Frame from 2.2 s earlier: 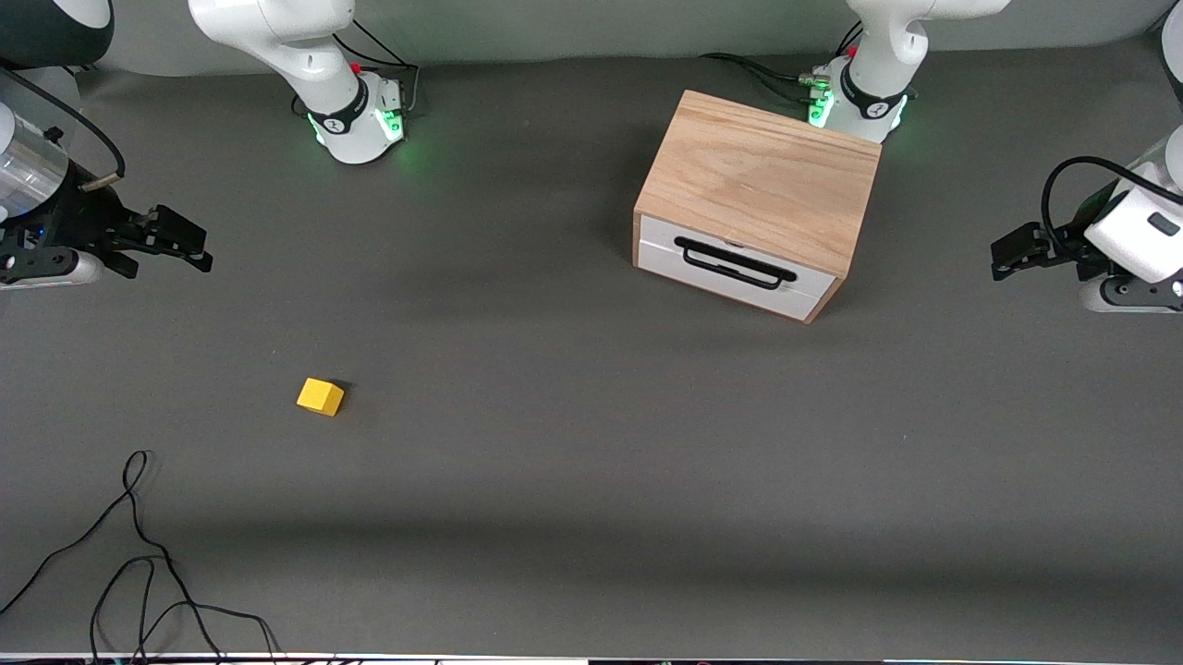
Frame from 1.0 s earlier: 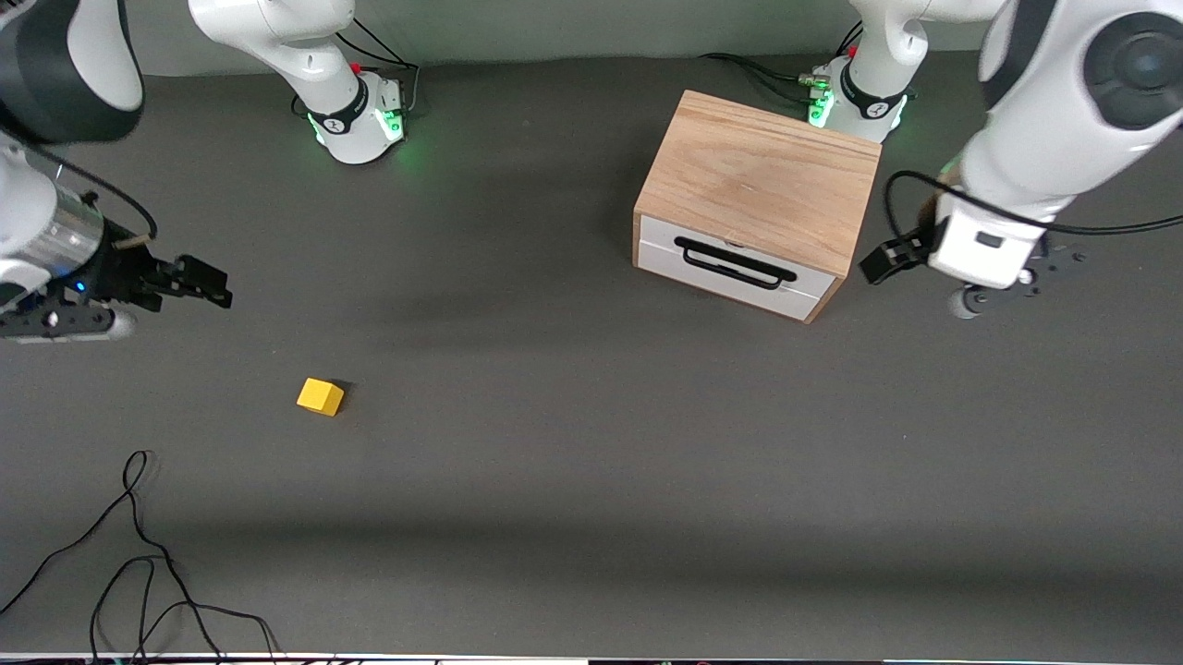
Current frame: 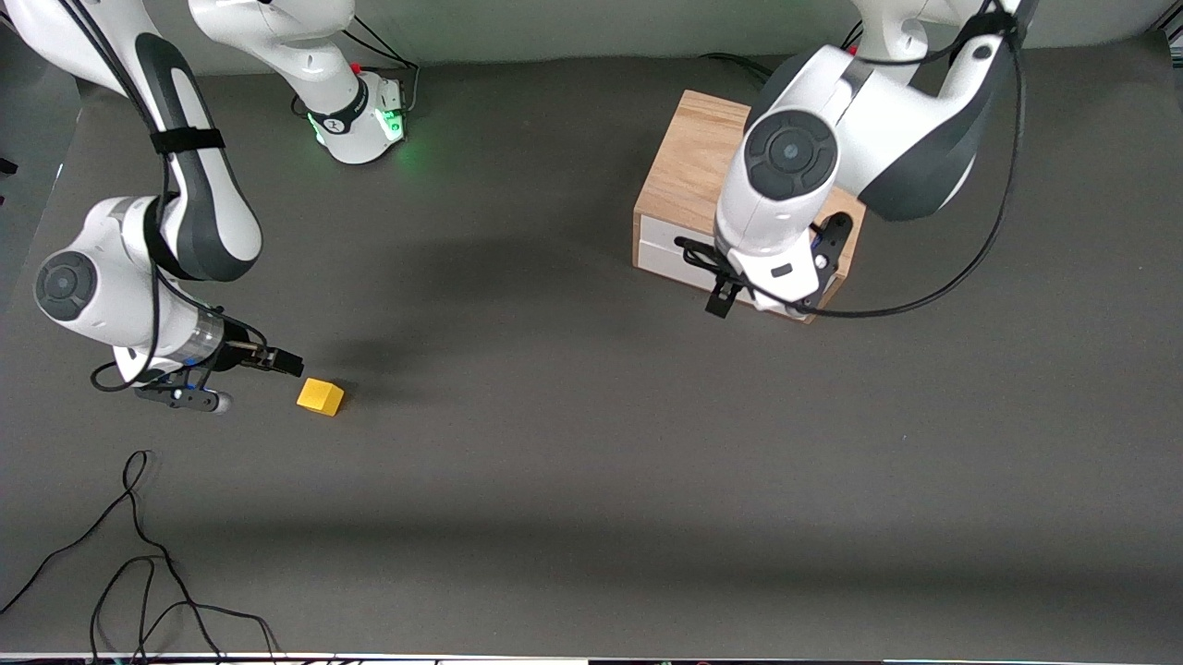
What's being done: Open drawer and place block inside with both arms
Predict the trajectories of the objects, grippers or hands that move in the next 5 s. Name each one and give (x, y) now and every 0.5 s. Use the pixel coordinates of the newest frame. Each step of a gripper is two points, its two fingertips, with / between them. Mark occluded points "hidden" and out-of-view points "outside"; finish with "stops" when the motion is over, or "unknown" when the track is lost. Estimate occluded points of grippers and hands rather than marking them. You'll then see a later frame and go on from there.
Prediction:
white-fronted wooden drawer: (749, 218) (749, 218) (749, 218) (749, 218) (749, 218) (748, 219) (747, 224) (737, 251) (729, 275) (725, 292) (723, 301)
robot's left gripper: (723, 299)/(749, 242) (720, 307)/(742, 253) (717, 308)/(737, 257) (712, 308)/(732, 259) (710, 312)/(729, 264) (712, 321)/(732, 274) (708, 333)/(728, 285) (698, 367)/(719, 319) (688, 400)/(709, 352) (681, 419)/(703, 372) (706, 462)/(730, 409)
robot's right gripper: (249, 361)/(297, 371) (271, 387)/(317, 397) (296, 397)/(339, 406) (307, 398)/(350, 405) (306, 398)/(349, 405) (301, 399)/(344, 406) (300, 401)/(342, 408) (305, 402)/(342, 408) (312, 404)/(338, 408) (312, 404)/(338, 407) (296, 397)/(325, 399)

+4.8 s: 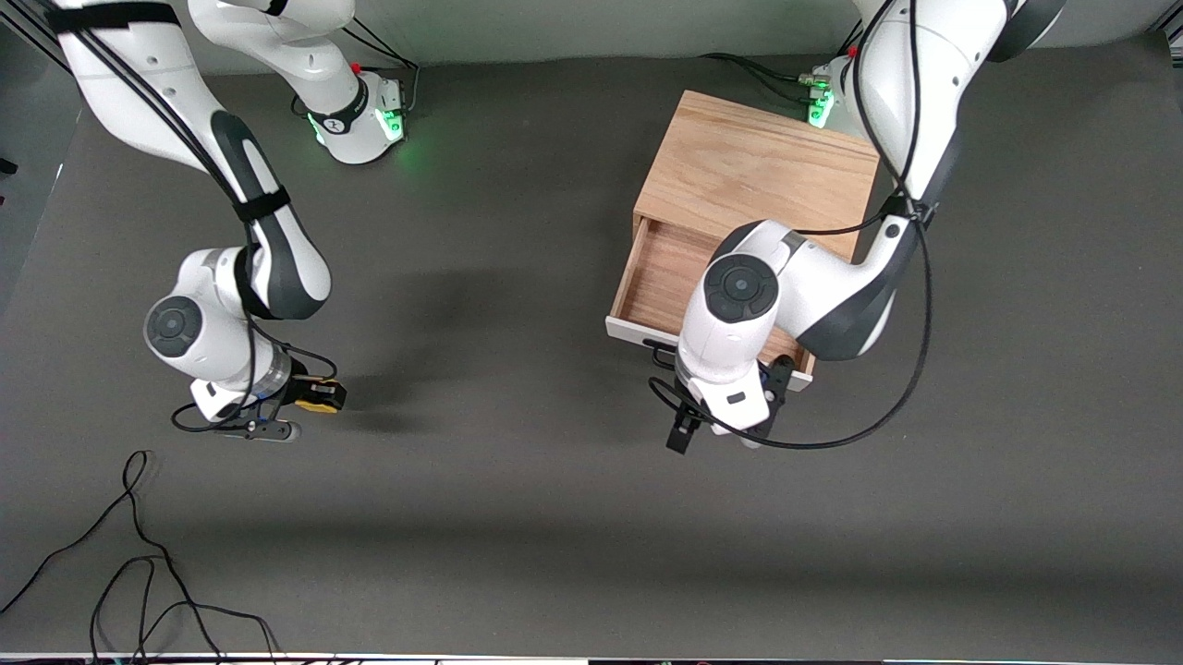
yellow block: (318, 395) (277, 382) (409, 334) (541, 286) (620, 282) (689, 286) (692, 284) stops
robot's left gripper: (680, 440)/(702, 390) (793, 453)/(823, 396) (929, 367)/(989, 325) (1006, 309)/(1081, 289) (1011, 285)/(1090, 278) (1018, 277)/(1098, 272) stops
robot's right gripper: (311, 402)/(338, 405) (268, 390)/(301, 392) (344, 338)/(384, 334) (521, 297)/(560, 293) (640, 269)/(675, 269) (669, 297)/(701, 302) (679, 286)/(708, 293) (682, 278)/(711, 286) (669, 276)/(718, 289) (659, 278)/(712, 293) (535, 312)/(594, 336)

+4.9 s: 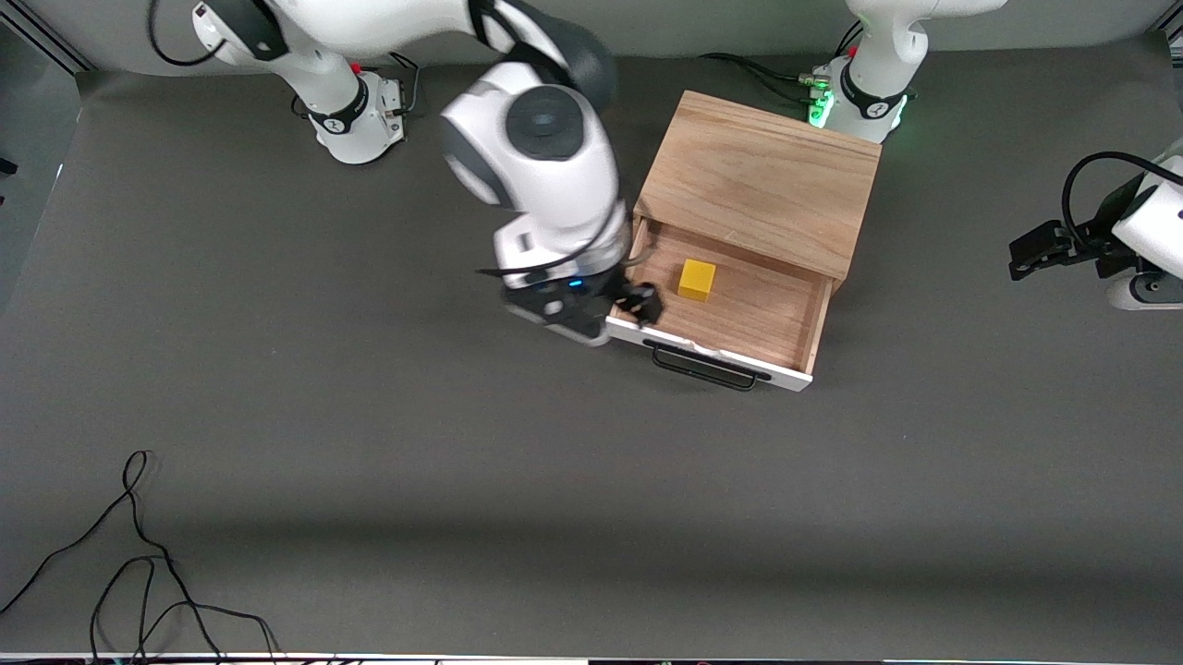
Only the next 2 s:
robot's right gripper: (584, 300)/(641, 323) (389, 343)/(452, 360) (203, 331)/(265, 346) (163, 328)/(224, 339) (160, 322)/(224, 327)

